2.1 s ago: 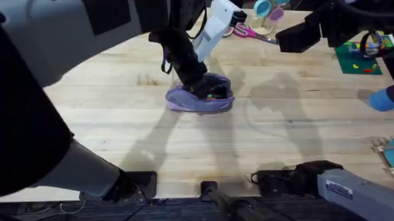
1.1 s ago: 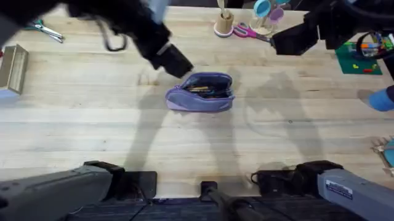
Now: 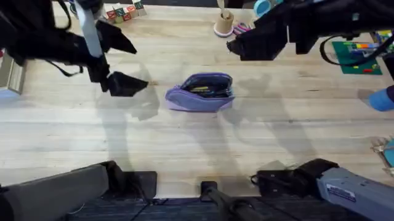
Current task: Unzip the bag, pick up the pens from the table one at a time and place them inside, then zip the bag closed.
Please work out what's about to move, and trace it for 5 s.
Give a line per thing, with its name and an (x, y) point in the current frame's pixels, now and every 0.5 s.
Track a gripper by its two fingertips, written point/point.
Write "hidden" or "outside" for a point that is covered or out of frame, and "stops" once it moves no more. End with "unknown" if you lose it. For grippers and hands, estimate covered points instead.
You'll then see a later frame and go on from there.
robot's left gripper: (137, 51)/(147, 79) (149, 70)/(155, 99) stops
robot's right gripper: (231, 42)/(256, 22) (227, 33)/(254, 22) (226, 31)/(254, 22) (200, 45)/(227, 36) (174, 66)/(199, 50) (170, 75)/(193, 59) (170, 84)/(193, 73) (164, 89)/(187, 81) (173, 89)/(182, 86) (177, 86)/(178, 86) (179, 73)/(179, 73)

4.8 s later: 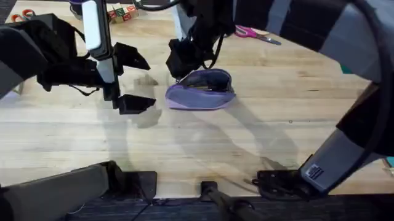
robot's left gripper: (150, 69)/(155, 98) (151, 69)/(156, 98) (161, 71)/(166, 96) (172, 77)/(175, 100) (174, 87)/(174, 88) (175, 87)/(175, 87) (175, 87)/(175, 87) (175, 87)/(175, 87) (175, 87)/(175, 87) (175, 87)/(175, 87) (174, 75)/(177, 98)
robot's right gripper: (178, 75)/(178, 75) (179, 73)/(179, 73) (179, 73)/(179, 73) (177, 70)/(177, 70) (177, 70)/(177, 70) (198, 70)/(198, 70) (224, 59)/(224, 59) (245, 54)/(245, 54) (229, 45)/(256, 43) (217, 49)/(243, 53) (214, 48)/(239, 54)

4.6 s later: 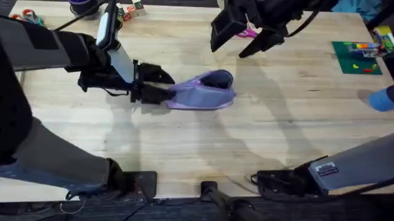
robot's left gripper: (175, 84)/(175, 90) (174, 75)/(176, 98) (160, 68)/(164, 90) (153, 61)/(156, 84) stops
robot's right gripper: (215, 48)/(241, 54) (213, 47)/(238, 54) (209, 47)/(234, 53) (193, 71)/(218, 73) (193, 82)/(216, 86) (183, 83)/(206, 90) (172, 80)/(196, 87) (171, 79)/(194, 87) (175, 66)/(199, 75) (171, 56)/(195, 64) (181, 58)/(207, 62)

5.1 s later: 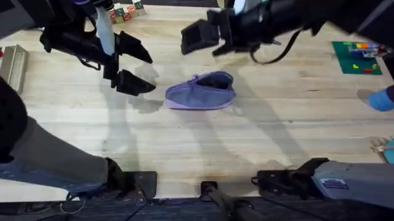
robot's left gripper: (153, 62)/(156, 84) (157, 61)/(158, 86) (160, 61)/(159, 88) (176, 75)/(173, 98) (180, 76)/(177, 98) stops
robot's right gripper: (185, 52)/(213, 54) (205, 31)/(238, 27) (206, 30)/(240, 26) (207, 31)/(240, 27) (203, 34)/(236, 31) (182, 54)/(214, 47) (186, 64)/(216, 56) (182, 74)/(211, 69) (181, 76)/(210, 73) (185, 83)/(205, 81) (197, 81)/(197, 81)

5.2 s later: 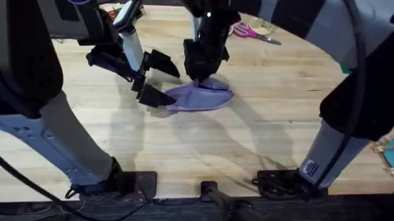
purple zippered pencil bag: (199, 95) (200, 90) (201, 85) stops
robot's left gripper: (180, 76)/(177, 98) (180, 76)/(177, 98) (180, 76)/(177, 98) (180, 76)/(177, 98) (180, 77)/(177, 96) (179, 84)/(179, 85) stops
robot's right gripper: (198, 79)/(198, 79) (198, 73)/(198, 73) (202, 66)/(202, 66) (201, 58)/(201, 58) (201, 59)/(201, 59) (201, 59)/(201, 59) (210, 55)/(210, 55) (230, 47)/(230, 47) (207, 50)/(236, 52) (187, 46)/(221, 39) (192, 42)/(228, 46)

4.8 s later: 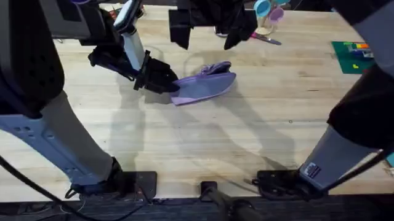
robot's right gripper: (189, 45)/(225, 44) (192, 41)/(227, 53) (191, 56)/(222, 65) (192, 59)/(220, 68) (191, 60)/(218, 68) (197, 67)/(209, 70) (204, 68)/(204, 68) (210, 64)/(210, 64) (227, 57)/(227, 57) (239, 52)/(239, 52) (242, 76)/(242, 76)

